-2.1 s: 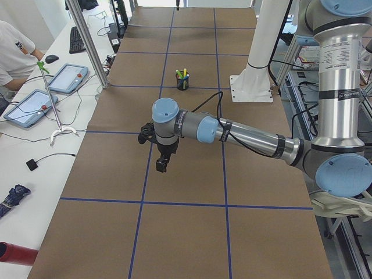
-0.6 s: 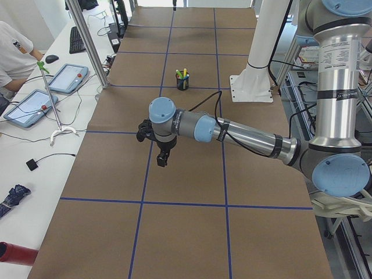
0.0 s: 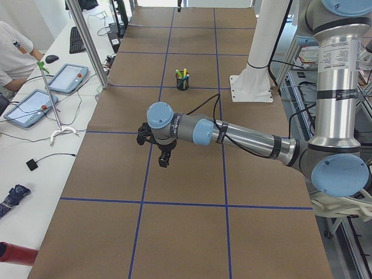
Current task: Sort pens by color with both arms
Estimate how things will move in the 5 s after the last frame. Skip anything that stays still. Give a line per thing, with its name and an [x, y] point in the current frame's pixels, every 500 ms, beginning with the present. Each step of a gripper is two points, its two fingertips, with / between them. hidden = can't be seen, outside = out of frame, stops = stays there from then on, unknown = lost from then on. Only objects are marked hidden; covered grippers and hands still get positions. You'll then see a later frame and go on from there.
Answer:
robot's left gripper: [167, 163]/[173, 145] [164, 160]/[171, 142] [161, 156]/[167, 138] [159, 153]/[166, 135] [159, 153]/[165, 135] [159, 152]/[165, 134] [159, 153]/[165, 135] stops
robot's right gripper: [180, 13]/[180, 11] [181, 27]/[183, 25] [184, 48]/[189, 45] [187, 65]/[192, 60] [188, 74]/[192, 70] [187, 78]/[190, 73] [187, 79]/[189, 75] [187, 79]/[188, 76] stops

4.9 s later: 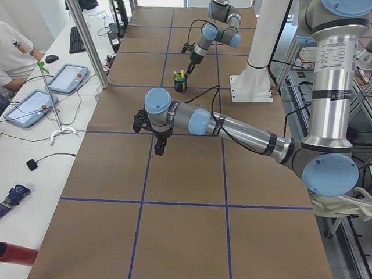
blue highlighter: [182, 82] [181, 73] [181, 63] [171, 57] [152, 54] [144, 60] [141, 68] [145, 72] [148, 76] stops
robot's left gripper: [162, 152]/[168, 134] [162, 152]/[168, 134] [162, 152]/[168, 134] [163, 153]/[169, 135] [163, 152]/[169, 134] [163, 151]/[169, 133] [163, 150]/[168, 132] [162, 150]/[168, 133] [161, 141]/[165, 124] [163, 116]/[164, 101] [169, 98]/[168, 86]
robot's right gripper: [186, 78]/[186, 77] [185, 71]/[186, 70] [188, 59]/[189, 58] [178, 45]/[178, 44] [157, 47]/[158, 46] [145, 59]/[146, 58] [147, 66]/[148, 65] [151, 69]/[152, 68] [156, 69]/[158, 65] [161, 57]/[163, 54] [165, 45]/[167, 43]

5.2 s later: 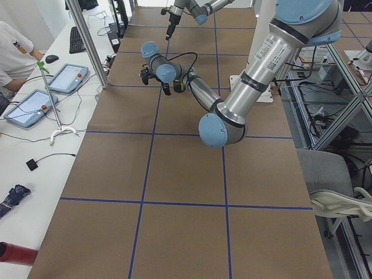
white marker with red cap: hidden hidden hidden hidden hidden hidden hidden hidden hidden [150, 55] [145, 64]
robot's left gripper: [170, 95]/[167, 83] [172, 89]/[169, 78] [175, 84]/[172, 75] [178, 83]/[175, 75] [177, 83]/[176, 76] [177, 83]/[175, 76] [176, 79]/[176, 77] [175, 67]/[175, 65] [163, 55]/[163, 53] [152, 56]/[152, 53] [150, 63]/[150, 61]
robot's right gripper: [167, 41]/[170, 39] [172, 35]/[174, 33] stops

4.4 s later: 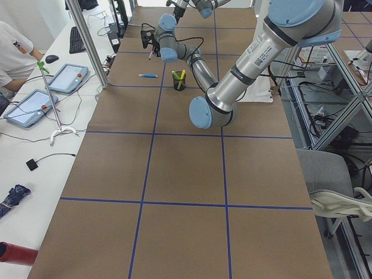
white marker with red cap: [152, 53] [147, 62] [142, 71] [140, 72] [142, 76] [144, 80] [146, 83] hidden hidden hidden hidden
robot's left gripper: [154, 54]/[153, 51] [150, 62]/[150, 60] [148, 68]/[148, 66] [146, 71]/[145, 69] [145, 72]/[145, 70] [147, 74]/[146, 67] [145, 63]/[145, 51] [142, 70]/[142, 57] [139, 92]/[140, 78] [136, 116]/[139, 101] [138, 122]/[141, 107]
robot's right gripper: [170, 33]/[173, 31] [170, 33]/[173, 30] [170, 33]/[173, 31] [170, 34]/[173, 32] [171, 35]/[173, 32] [171, 35]/[173, 33] [168, 37]/[172, 36] [164, 46]/[170, 46] [166, 56]/[173, 56] [170, 66]/[176, 61] [170, 69]/[173, 64]

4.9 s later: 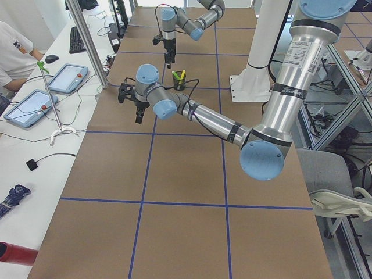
green highlighter: [178, 78] [178, 78] [178, 78] [178, 78] [178, 78] [178, 78] [175, 74] [171, 68] [167, 63] [157, 67] [145, 72]
robot's left gripper: [138, 122]/[141, 106] [141, 124]/[145, 109] [143, 127]/[146, 111] [143, 127]/[146, 111] [143, 125]/[147, 110] [143, 125]/[147, 109] [143, 123]/[146, 107] [143, 120]/[146, 104] [143, 119]/[146, 103] [144, 117]/[146, 100] [144, 116]/[146, 100]
robot's right gripper: [170, 69]/[173, 64] [169, 70]/[172, 64] [168, 74]/[171, 68] [169, 75]/[172, 70] [170, 75]/[172, 71] [172, 75]/[173, 72] [173, 75]/[174, 73] [172, 70]/[172, 69] [165, 57]/[165, 56] [154, 55]/[155, 54] [142, 65]/[143, 63]

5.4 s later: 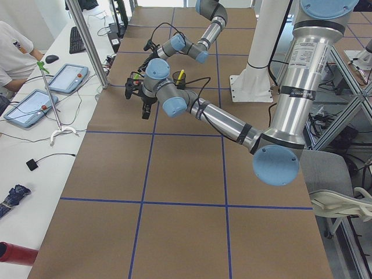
green highlighter: [136, 76] [136, 80] [136, 82] [137, 83] [144, 84] [147, 84] stops
robot's left gripper: [144, 117]/[146, 101] [144, 117]/[146, 101] [143, 117]/[145, 100] [143, 116]/[145, 100] [143, 117]/[145, 101] [142, 112]/[143, 96] [147, 93]/[146, 79] [162, 82]/[160, 70] [171, 70]/[169, 61] [179, 68]/[175, 61] [183, 72]/[178, 66]
robot's right gripper: [139, 71]/[139, 70] [138, 75]/[139, 73] [139, 77]/[139, 75] [139, 77]/[139, 75] [138, 78]/[140, 75] [138, 73]/[140, 68] [139, 50]/[143, 48] [150, 33]/[154, 31] [158, 23]/[160, 20] stops

